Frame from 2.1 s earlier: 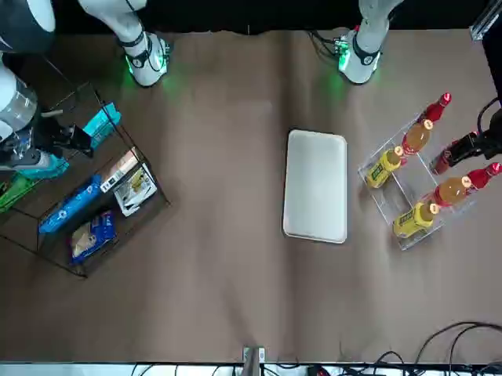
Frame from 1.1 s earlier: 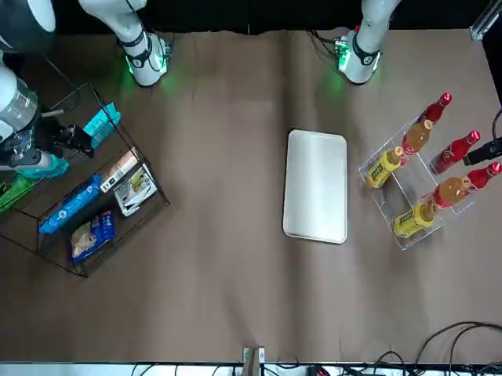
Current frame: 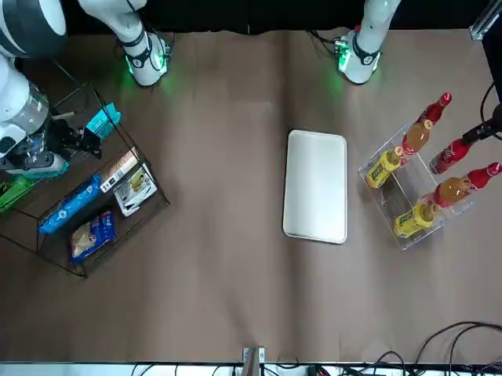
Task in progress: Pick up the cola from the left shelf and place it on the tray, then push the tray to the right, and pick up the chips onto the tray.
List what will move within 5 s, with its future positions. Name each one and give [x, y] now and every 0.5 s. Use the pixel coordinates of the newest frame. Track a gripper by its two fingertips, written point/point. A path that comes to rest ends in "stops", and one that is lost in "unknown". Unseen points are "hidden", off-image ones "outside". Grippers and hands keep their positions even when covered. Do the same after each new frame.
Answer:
red cola bottle: [454, 153] [454, 153] [456, 151] [468, 134] [460, 131] [431, 140] [403, 154] [373, 169] [346, 181] [331, 181] [324, 179]
left gripper: [100, 157]/[99, 141] [101, 158]/[100, 142] [101, 159]/[100, 143] [100, 159]/[99, 143] [97, 159]/[95, 142] [92, 156]/[90, 141] [75, 155]/[71, 139] [55, 152]/[49, 137] [40, 149]/[34, 135] [36, 153]/[28, 141] [38, 160]/[15, 169]
right gripper: [463, 136]/[468, 144] [465, 136]/[470, 143] [467, 135]/[472, 142] [482, 115]/[486, 122] [474, 110]/[479, 118] [440, 121]/[445, 128] [411, 137]/[416, 144] [380, 153]/[385, 160] [347, 164]/[353, 171] [330, 164]/[337, 170] [322, 162]/[330, 168]

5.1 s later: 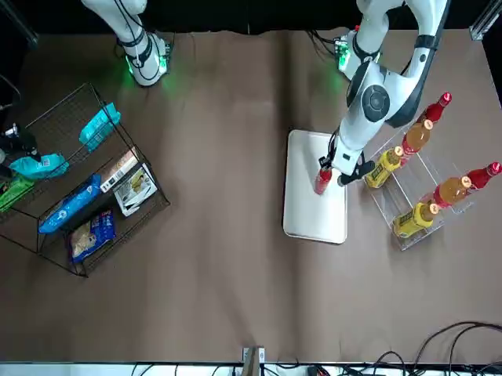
teal chips bag: [38, 166] [38, 166] [40, 165] [41, 165] [43, 165] [45, 160] [50, 144] [77, 136] [112, 133] [143, 133] [158, 145]
left gripper: [38, 161]/[13, 174] [39, 163]/[15, 174] [37, 164]/[18, 173] [36, 164]/[22, 172] [33, 164]/[27, 170] [34, 157]/[31, 163] [36, 140]/[33, 147] [64, 132]/[61, 139] [101, 127]/[98, 135] [135, 126]/[132, 134] [153, 138]/[149, 147]
right gripper: [322, 162]/[329, 168] [323, 171]/[329, 178] [350, 182]/[354, 190] [363, 190]/[367, 197] [357, 192]/[361, 200] [351, 196]/[354, 204] [344, 199]/[346, 206] [341, 198]/[343, 205] [339, 196]/[340, 203] [337, 194]/[338, 201] [335, 194]/[336, 200]

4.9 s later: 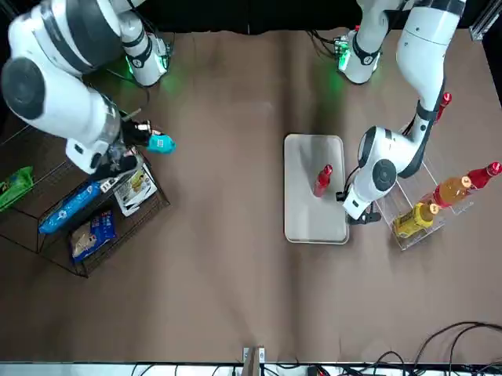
red cola bottle: [323, 181] [317, 184] [298, 183] [277, 181] [257, 179] [246, 175] [236, 171] stops
white rectangular tray: [316, 189] [311, 192] [293, 191] [274, 190] [256, 188] [244, 184] [235, 180] stops
teal chips bag: [157, 143] [161, 151] [160, 154] [159, 157] [163, 160] [176, 160] [191, 167] [198, 179] [207, 177] [211, 178] [215, 179]
left gripper: [151, 136]/[148, 145] [157, 144]/[153, 153] [156, 147]/[151, 156] [154, 149]/[150, 159] [159, 153]/[155, 162] [175, 155]/[173, 164] [192, 165]/[189, 174] [198, 178]/[195, 186] [208, 178]/[205, 186] [212, 178]/[209, 187] [216, 179]/[213, 187]
right gripper: [336, 194]/[337, 201] [332, 194]/[333, 200] [313, 191]/[314, 197] [293, 189]/[294, 195] [275, 186]/[275, 192] [263, 182]/[264, 188] [253, 179]/[254, 186] [252, 181]/[253, 188] [271, 189]/[270, 201] [321, 166]/[320, 181] [370, 144]/[370, 161]

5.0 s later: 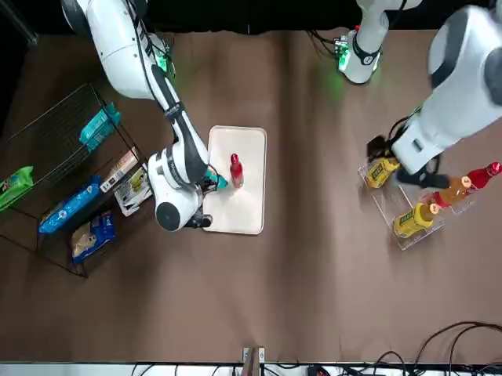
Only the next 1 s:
left gripper: [216, 179]/[213, 187] [212, 173]/[214, 189] [174, 190]/[173, 200]
right gripper: [370, 144]/[370, 161] [408, 115]/[409, 133] [414, 110]/[415, 128]

